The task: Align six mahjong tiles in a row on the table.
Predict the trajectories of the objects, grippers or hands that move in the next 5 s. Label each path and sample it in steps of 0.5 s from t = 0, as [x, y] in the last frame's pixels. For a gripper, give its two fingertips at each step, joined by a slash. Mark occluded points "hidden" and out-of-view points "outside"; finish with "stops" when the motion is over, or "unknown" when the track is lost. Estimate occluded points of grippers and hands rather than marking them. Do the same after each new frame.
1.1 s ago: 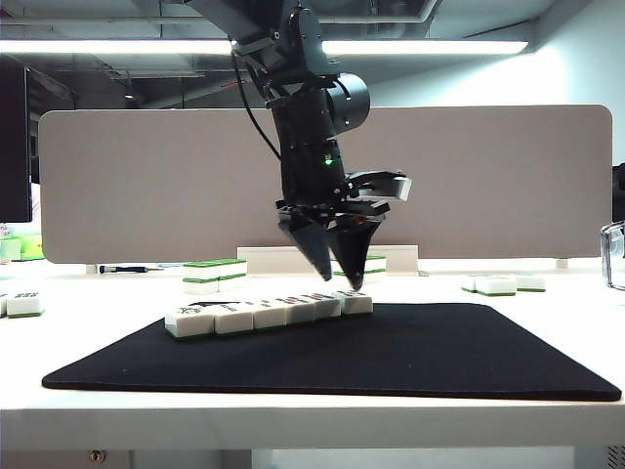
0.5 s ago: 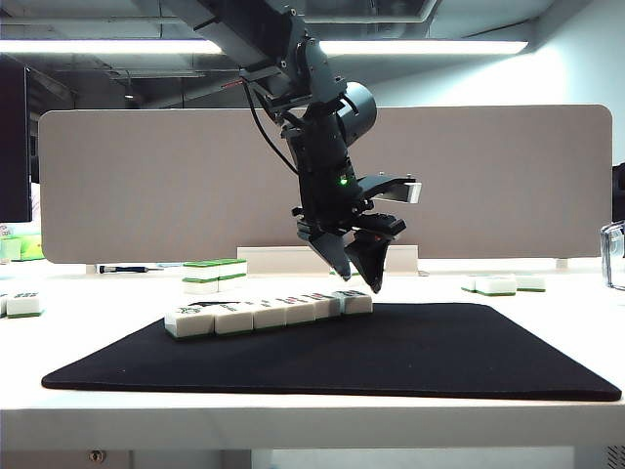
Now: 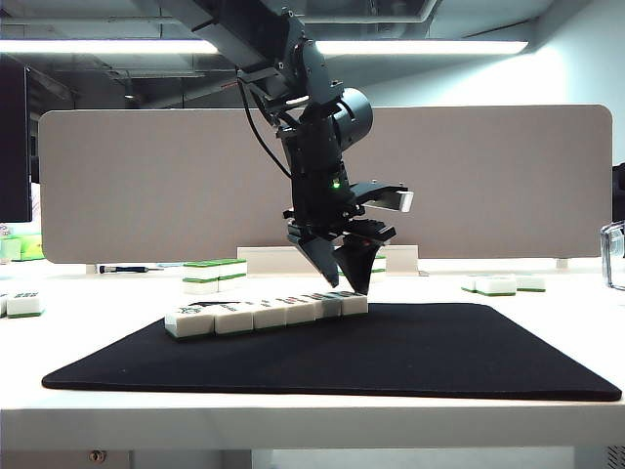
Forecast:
robot's left gripper: [340, 287]/[365, 299] [341, 253]/[366, 264] [257, 140]/[258, 140] outside outside outside outside outside outside outside outside

